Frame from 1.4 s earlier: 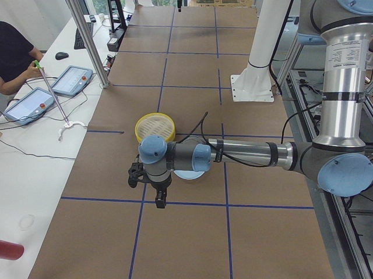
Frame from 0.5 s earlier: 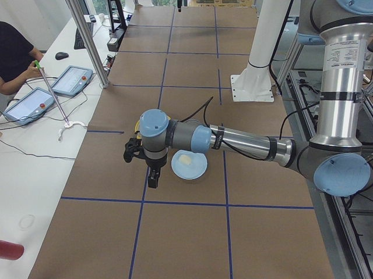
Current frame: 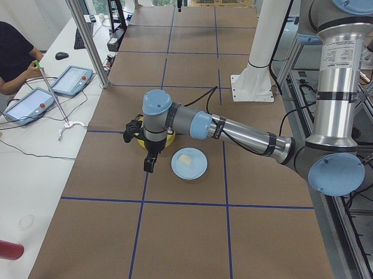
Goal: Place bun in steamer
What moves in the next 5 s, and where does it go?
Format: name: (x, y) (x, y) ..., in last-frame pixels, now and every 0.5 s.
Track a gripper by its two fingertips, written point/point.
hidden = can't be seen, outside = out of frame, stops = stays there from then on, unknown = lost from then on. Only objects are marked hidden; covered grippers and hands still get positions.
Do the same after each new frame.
pale cream bun: (185, 159) (185, 159) (185, 159) (185, 159) (185, 159) (185, 159) (185, 159) (185, 159) (185, 159) (184, 158) (180, 154)
left black gripper: (148, 172)/(152, 166) (160, 170)/(163, 164) (172, 168)/(174, 161) (184, 166)/(185, 159) (184, 167)/(185, 160) (184, 167)/(185, 160) (185, 166)/(185, 160) (185, 165)/(185, 160) (185, 164)/(185, 159) (184, 162)/(184, 157) (180, 156)/(180, 152)

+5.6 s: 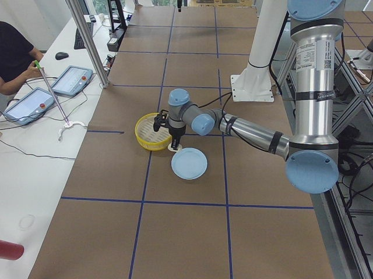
pale cream bun: (174, 148) (165, 131) (156, 117) (156, 122) (157, 125) (158, 128) (158, 130) (158, 130) hidden hidden hidden
left black gripper: (174, 149)/(175, 145) (165, 133)/(164, 129) (157, 119)/(153, 115) (158, 124)/(154, 120) (158, 129)/(154, 124) (157, 132)/(153, 127) (154, 132)/(152, 127) (146, 123)/(147, 118) (144, 139)/(147, 133) (145, 171)/(148, 165) (146, 202)/(150, 195)

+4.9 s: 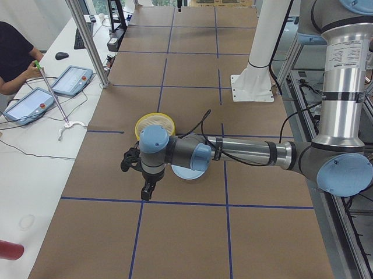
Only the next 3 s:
left black gripper: (145, 201)/(149, 194) (152, 211)/(155, 204) (155, 213)/(157, 206) stops

